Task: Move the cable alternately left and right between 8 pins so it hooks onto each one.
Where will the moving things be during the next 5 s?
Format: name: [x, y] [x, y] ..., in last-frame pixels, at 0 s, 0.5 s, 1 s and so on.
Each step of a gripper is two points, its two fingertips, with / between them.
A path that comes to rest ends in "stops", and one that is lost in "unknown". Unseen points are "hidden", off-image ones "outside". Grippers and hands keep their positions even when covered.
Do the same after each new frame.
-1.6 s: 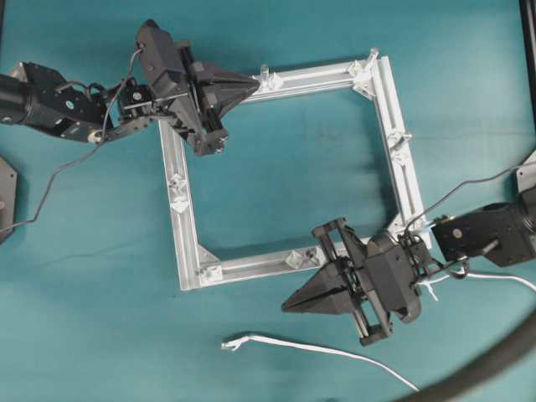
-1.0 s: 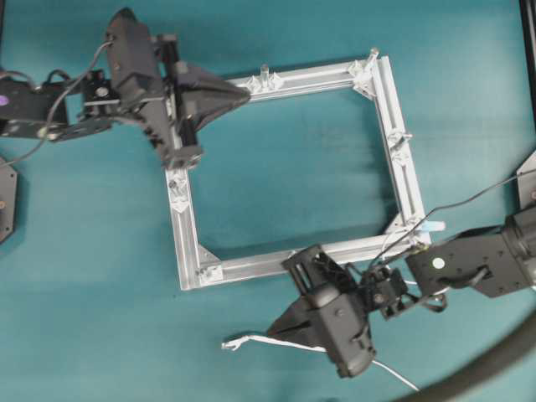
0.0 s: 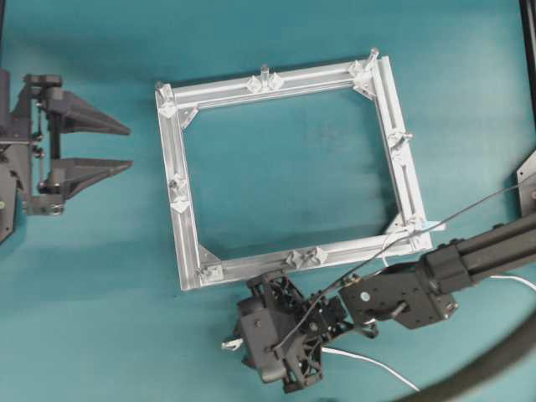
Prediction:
white cable: [404, 337] [406, 337] [413, 335] [438, 324] [431, 309] [418, 302] [409, 301] [404, 302] [392, 298] [380, 291] [372, 284]
robot's left gripper: [117, 115]/[119, 167] [78, 121]/[78, 174] [78, 129]/[78, 180] [79, 131]/[79, 182] [57, 132]/[56, 183] [50, 132]/[49, 183] [51, 132]/[50, 183] [50, 132]/[48, 183] [46, 131]/[44, 182] stops
robot's right gripper: [246, 367]/[234, 331] [239, 355]/[235, 340] [254, 347]/[250, 334] [333, 306]/[331, 293] [331, 230]/[335, 219] [278, 225]/[283, 214] [245, 241]/[249, 229] [239, 293]/[242, 280] [224, 337]/[227, 323] [178, 338]/[183, 325] [138, 283]/[147, 273]

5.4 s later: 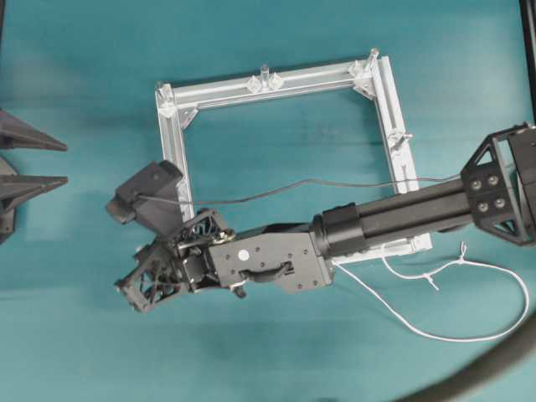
white cable: [365, 279] [358, 276] [356, 271] [332, 252] [323, 250] [302, 241] [293, 235] [291, 233] [287, 230] [281, 223] [279, 220]
robot's right gripper: [139, 261]/[149, 252] [184, 229]/[195, 223] [212, 206]/[223, 200] [193, 150]/[203, 145] [153, 150]/[163, 144] [122, 113]/[132, 107] [125, 77]/[136, 72] [132, 61]/[144, 57] [153, 68]/[165, 65] [182, 76]/[194, 73] [207, 108]/[218, 105]

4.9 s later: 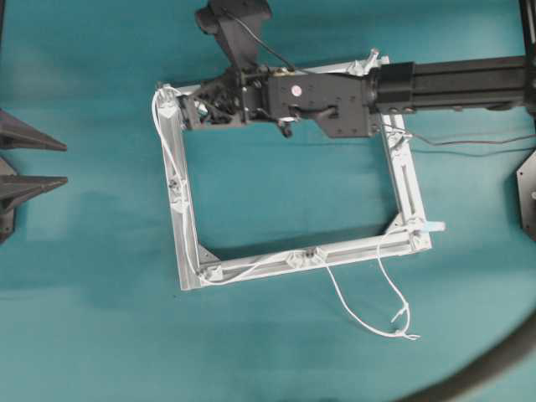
white cable: [280, 220] [277, 219] [274, 218] [270, 213] [269, 201] [271, 185] [274, 174] [277, 168] stops
robot's right gripper: [204, 101]/[216, 98] [184, 133]/[194, 129] [184, 143]/[193, 138] [218, 167]/[227, 161] [286, 143]/[295, 137] [338, 108]/[348, 104] [366, 70]/[376, 64] [385, 50]/[394, 42] [383, 42]/[391, 33] [384, 17]/[392, 6] [376, 33]/[383, 23]

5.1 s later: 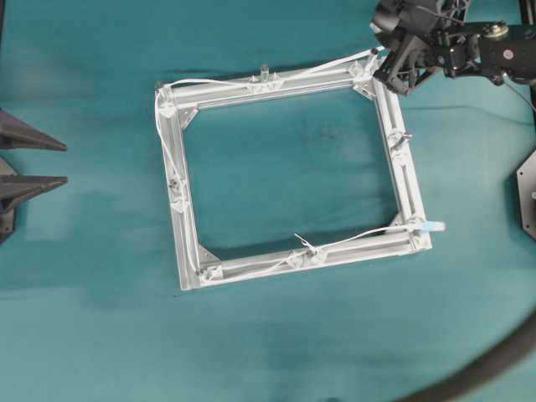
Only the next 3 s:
robot's right gripper: [378, 38]/[386, 28] [381, 55]/[391, 50] [398, 63]/[408, 65] [381, 70]/[389, 74] [379, 80]/[388, 83] [370, 79]/[401, 89] [389, 67]/[416, 75]

